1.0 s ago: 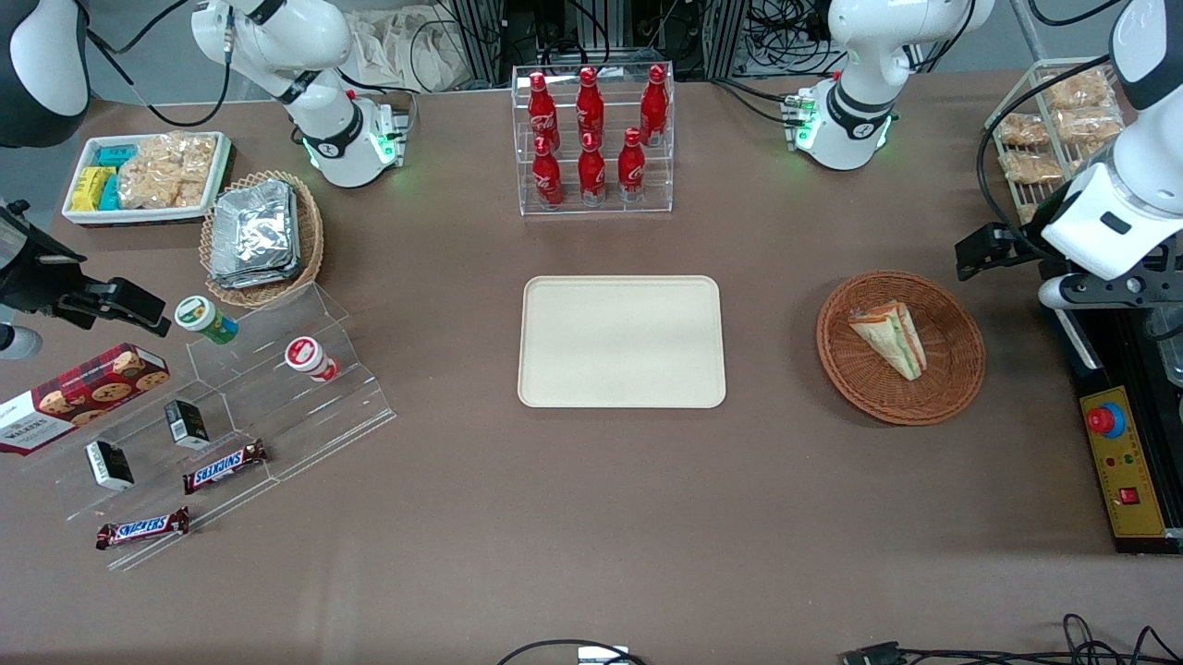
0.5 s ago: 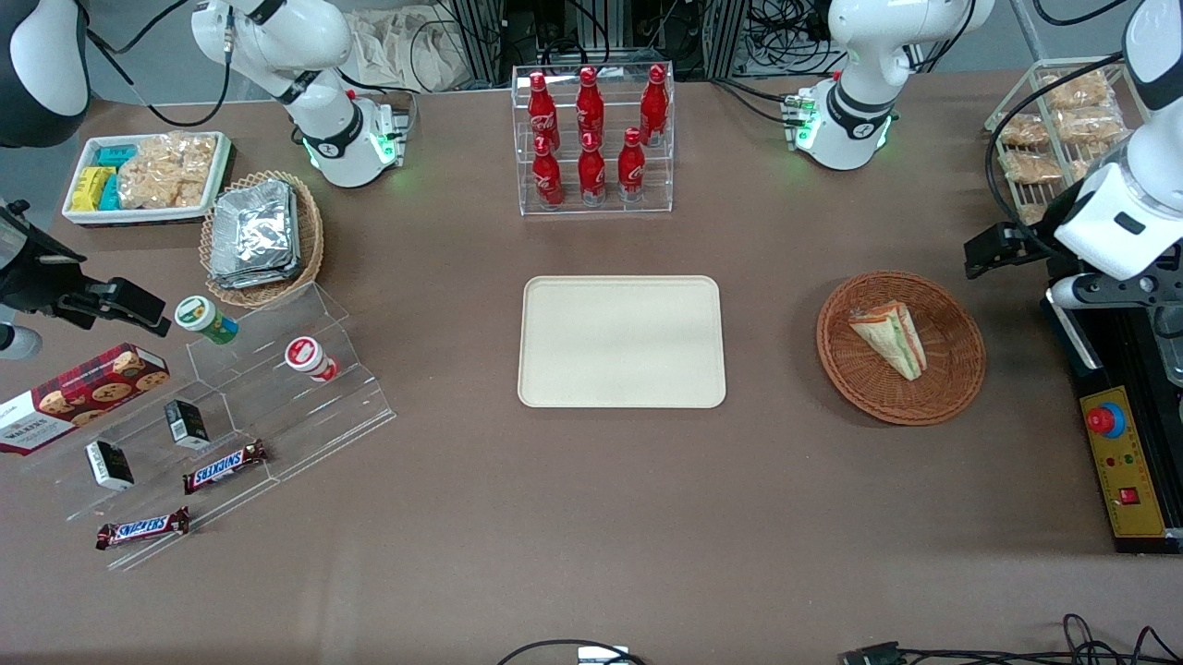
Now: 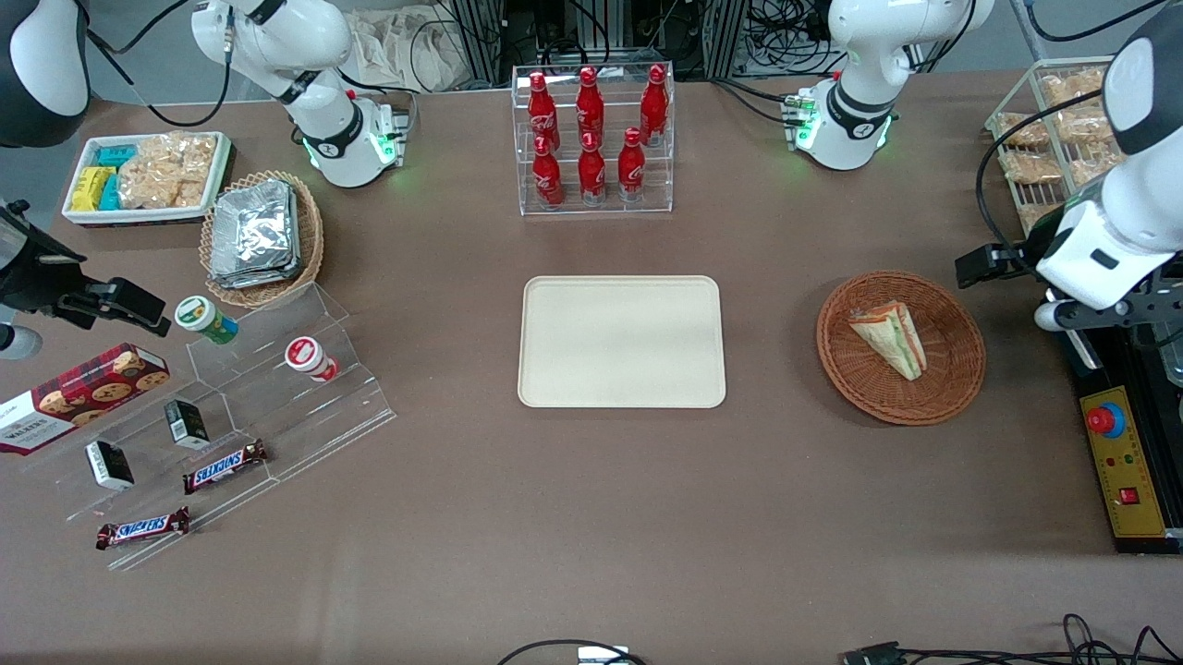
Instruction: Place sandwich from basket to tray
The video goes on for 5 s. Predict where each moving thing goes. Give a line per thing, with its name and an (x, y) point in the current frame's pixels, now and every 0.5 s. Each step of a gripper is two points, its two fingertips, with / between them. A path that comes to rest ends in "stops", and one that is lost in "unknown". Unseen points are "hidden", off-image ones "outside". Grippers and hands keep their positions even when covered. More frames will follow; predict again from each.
wrapped triangular sandwich: (893, 338) (893, 338) (893, 338) (893, 338) (893, 338) (894, 341) (895, 342) (897, 343) (916, 342) (899, 338) (826, 338)
gripper: (962, 282)/(1032, 274) (937, 308)/(998, 293) (910, 314)/(962, 294) (906, 323)/(952, 301) (896, 328)/(938, 304) (884, 333)/(923, 309) (874, 334)/(909, 312) (881, 330)/(895, 321) (907, 325)/(915, 322) (911, 320)/(923, 320) (829, 307)/(838, 308)

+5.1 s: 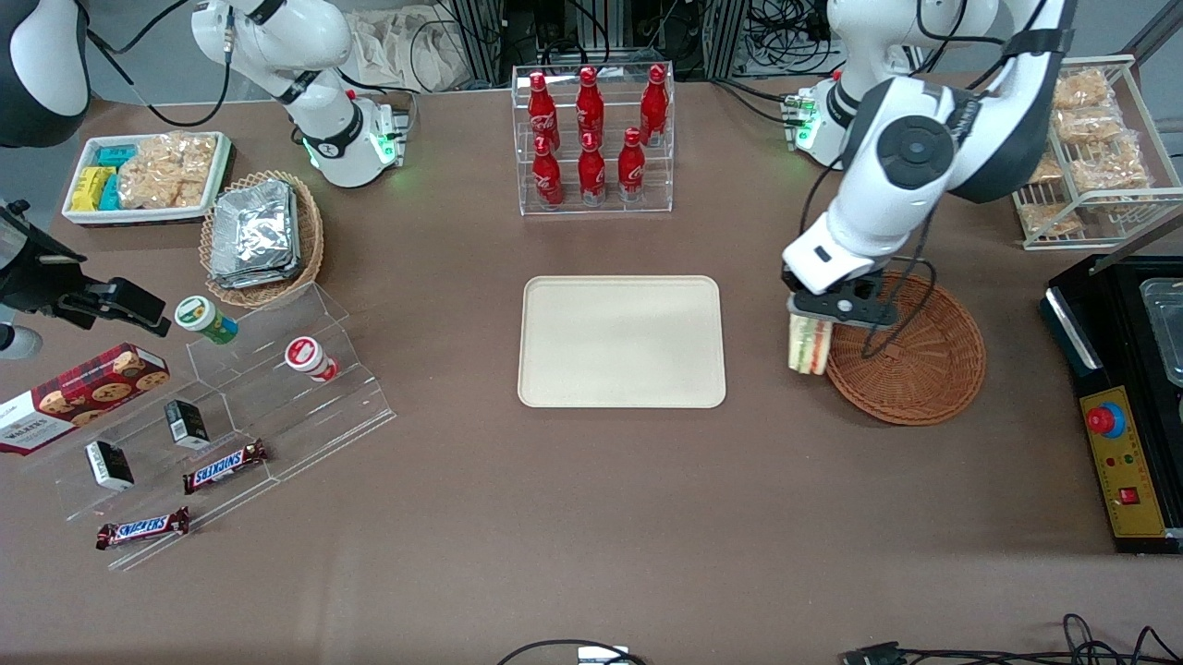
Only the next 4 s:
wrapped triangular sandwich: (810, 338) (734, 338) (685, 344) (677, 336) stops
gripper: (810, 303)/(820, 305) (719, 306)/(728, 307) (681, 312)/(689, 313) (676, 310)/(683, 312) (669, 311)/(688, 312) (647, 322)/(696, 320) (675, 352)/(728, 339) (767, 362)/(825, 346) (861, 334)/(924, 326)

